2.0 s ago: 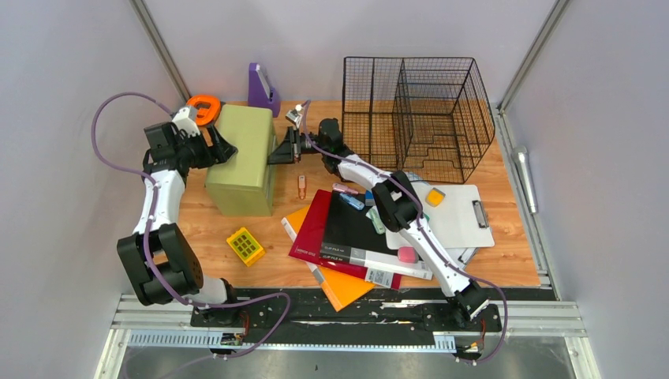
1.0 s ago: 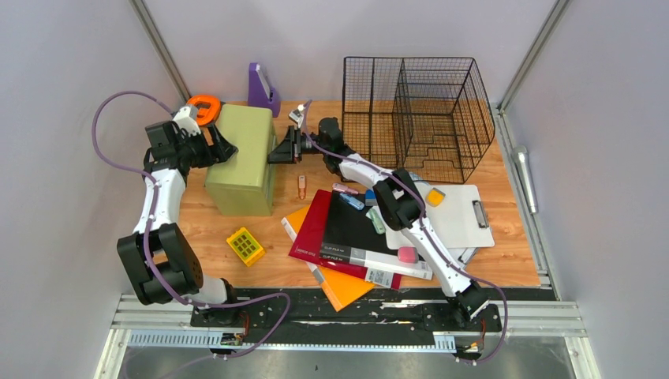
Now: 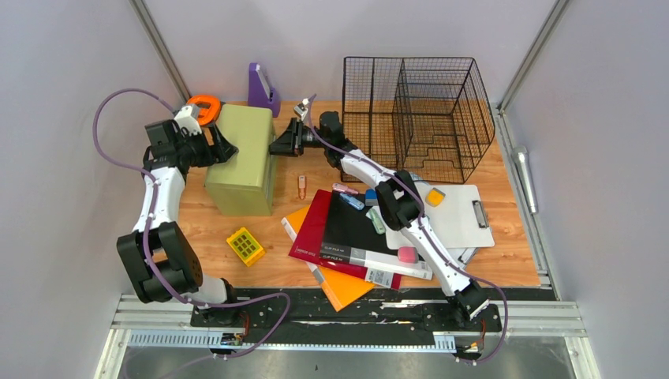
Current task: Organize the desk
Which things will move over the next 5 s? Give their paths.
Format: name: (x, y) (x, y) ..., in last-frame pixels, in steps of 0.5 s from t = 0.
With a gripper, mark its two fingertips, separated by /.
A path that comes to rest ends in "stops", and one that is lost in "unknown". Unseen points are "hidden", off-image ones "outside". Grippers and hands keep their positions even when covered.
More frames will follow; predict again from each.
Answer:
robot's right gripper: (267, 147)/(269, 150) (267, 148)/(268, 149) (268, 155)/(268, 155) (270, 165)/(276, 169) (268, 155)/(271, 158) (267, 152)/(269, 157) (269, 153)/(268, 158) (267, 153)/(266, 158) (266, 155)/(266, 159) (262, 156)/(266, 160) (261, 156)/(266, 160)

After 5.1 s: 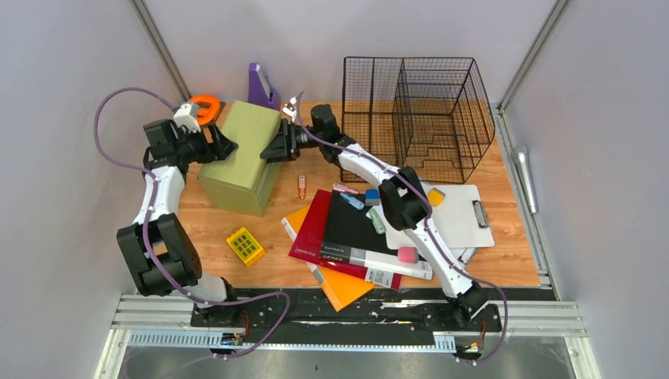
robot's right gripper: (261, 156)/(266, 160) (253, 157)/(258, 160) (249, 158)/(253, 164) (251, 159)/(251, 164) (253, 160)/(252, 164) (254, 161)/(252, 165) (254, 161)/(253, 164) (254, 162)/(255, 165) (255, 165)/(255, 165) stops

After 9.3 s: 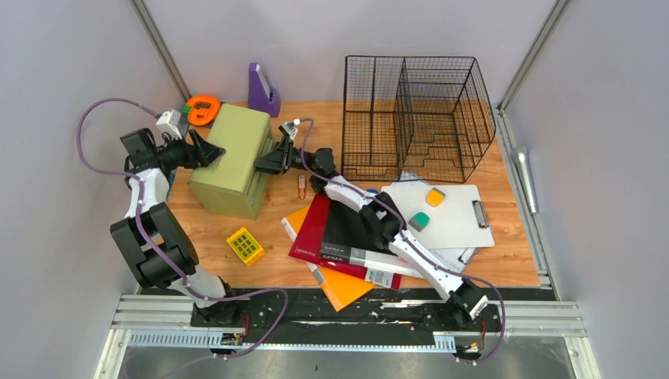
green drawer box: (231, 161) (231, 161) (231, 161) (231, 161) (231, 161) (231, 161) (231, 161) (232, 162) (232, 162) (247, 164) (263, 170)
robot's left gripper: (213, 156)/(229, 155) (213, 156)/(228, 155) (213, 156)/(228, 155) (213, 157)/(228, 155) (213, 157)/(228, 155) (213, 157)/(228, 155) (213, 157)/(228, 155) (213, 156)/(228, 155) (213, 156)/(228, 155) (226, 155)/(241, 155) (242, 162)/(254, 163)
robot's right gripper: (254, 162)/(251, 165) (254, 164)/(251, 166) (255, 165)/(253, 167) (253, 171)/(252, 172) (252, 170)/(251, 171) (253, 166)/(251, 169) (258, 157)/(258, 160) (267, 148)/(269, 151) (269, 155)/(273, 155) (268, 146)/(274, 150) (280, 156)/(291, 162)

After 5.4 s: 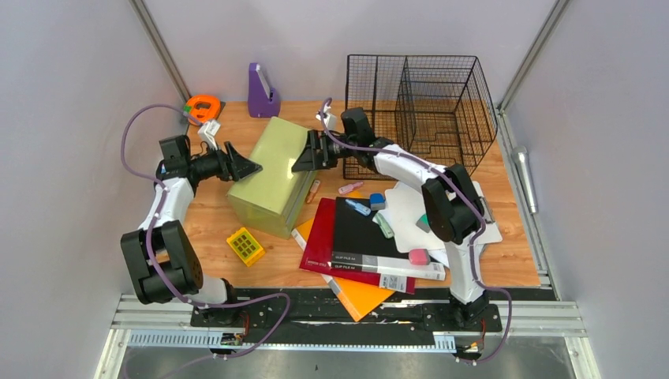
robot's right gripper: (294, 167)/(308, 166) (313, 184)/(319, 182) (306, 173)/(306, 176) (296, 181)/(294, 188) (296, 178)/(294, 184) (296, 177)/(294, 183) (302, 175)/(300, 181) (305, 181)/(304, 182) (309, 184)/(309, 185) (324, 191)/(325, 192) (333, 192)/(340, 189)

